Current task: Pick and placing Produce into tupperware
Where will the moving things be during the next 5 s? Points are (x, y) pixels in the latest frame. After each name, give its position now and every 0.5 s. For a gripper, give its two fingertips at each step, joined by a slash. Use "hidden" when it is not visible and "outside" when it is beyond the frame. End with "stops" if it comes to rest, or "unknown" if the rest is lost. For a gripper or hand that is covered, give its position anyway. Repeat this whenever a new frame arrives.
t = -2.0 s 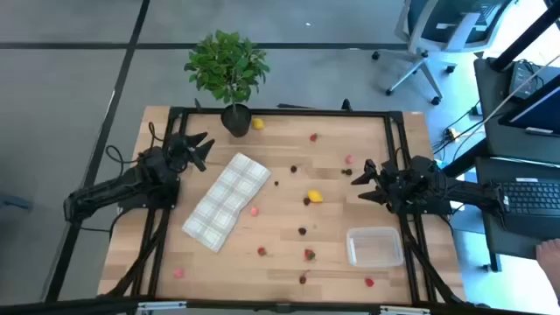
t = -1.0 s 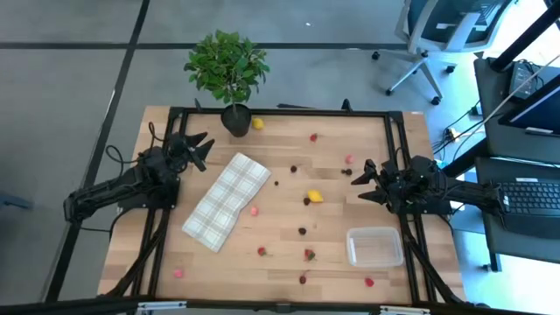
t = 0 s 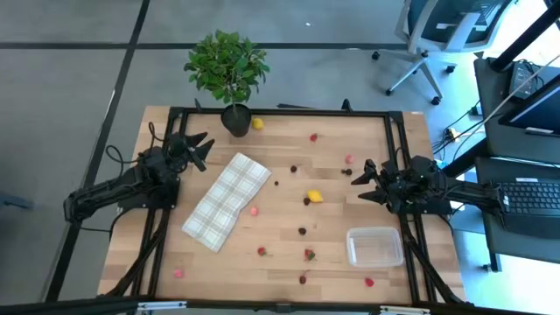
robot's right gripper: (358, 196)/(351, 184) (358, 196)/(351, 184) (352, 175)/(351, 164) (351, 162)/(358, 155) (346, 162)/(354, 153) (346, 169)/(354, 159) (346, 173)/(355, 164) (345, 172)/(354, 164) (344, 177)/(352, 169) (346, 177)/(351, 172) (349, 177)/(352, 173)

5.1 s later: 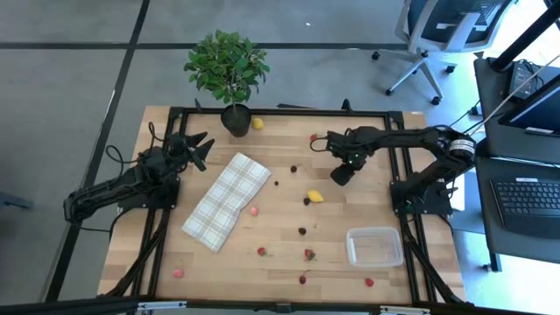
robot's right gripper: (347, 175)/(351, 171) (357, 201)/(363, 199) (366, 244)/(374, 243) (361, 249)/(369, 249) (360, 250)/(369, 249) (361, 252)/(375, 250) (355, 258)/(370, 255) (370, 291)/(383, 286) (365, 286)/(377, 281) stops

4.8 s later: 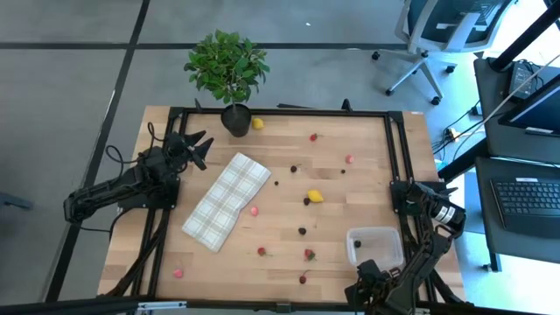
robot's right gripper: (362, 284)/(374, 279) (367, 283)/(373, 281) (365, 292)/(370, 289) (368, 263)/(374, 261) (358, 249)/(363, 247) (355, 249)/(362, 246) (363, 245)/(370, 242) (341, 199)/(347, 194) (344, 160)/(351, 157) (335, 160)/(341, 157) (341, 167)/(347, 165)

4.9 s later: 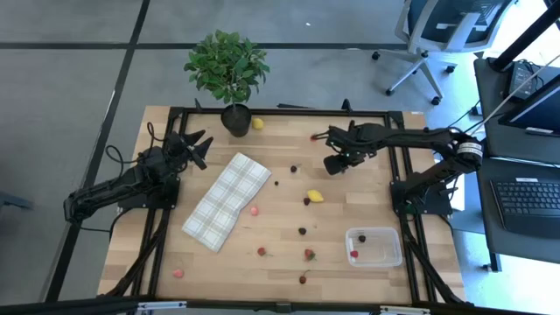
robot's right gripper: (341, 166)/(347, 164) (341, 168)/(347, 165) (339, 168)/(348, 165) (337, 169)/(347, 166) (337, 172)/(345, 169) (337, 170)/(345, 167) (338, 173)/(346, 170) (340, 175)/(346, 173) (340, 176)/(347, 174) (342, 176)/(345, 175) (340, 177)/(342, 176)

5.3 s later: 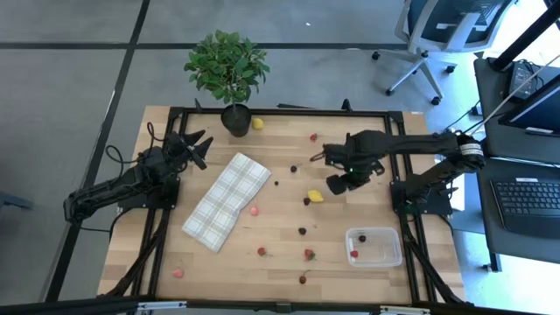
robot's right gripper: (351, 192)/(353, 191) (370, 238)/(373, 237) (364, 251)/(367, 250) (359, 254)/(368, 251) (350, 233)/(363, 229) (340, 169)/(353, 166) (337, 152)/(350, 150) (341, 156)/(353, 154) (342, 159)/(354, 156) (342, 161)/(349, 160) (338, 173)/(343, 172)

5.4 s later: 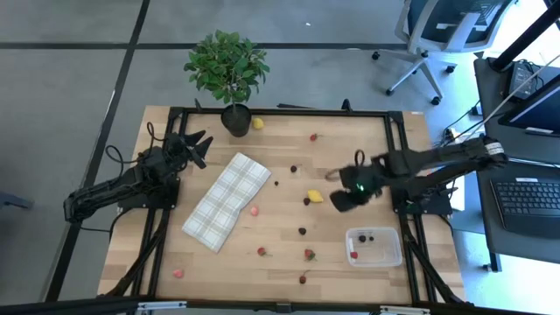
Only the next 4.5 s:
robot's right gripper: (341, 210)/(345, 209) (360, 249)/(365, 247) (358, 253)/(363, 250) (360, 257)/(372, 250) (330, 207)/(340, 197) (317, 193)/(326, 183) (312, 201)/(320, 191) (313, 201)/(320, 192) (314, 202)/(320, 194) (331, 225)/(342, 219)

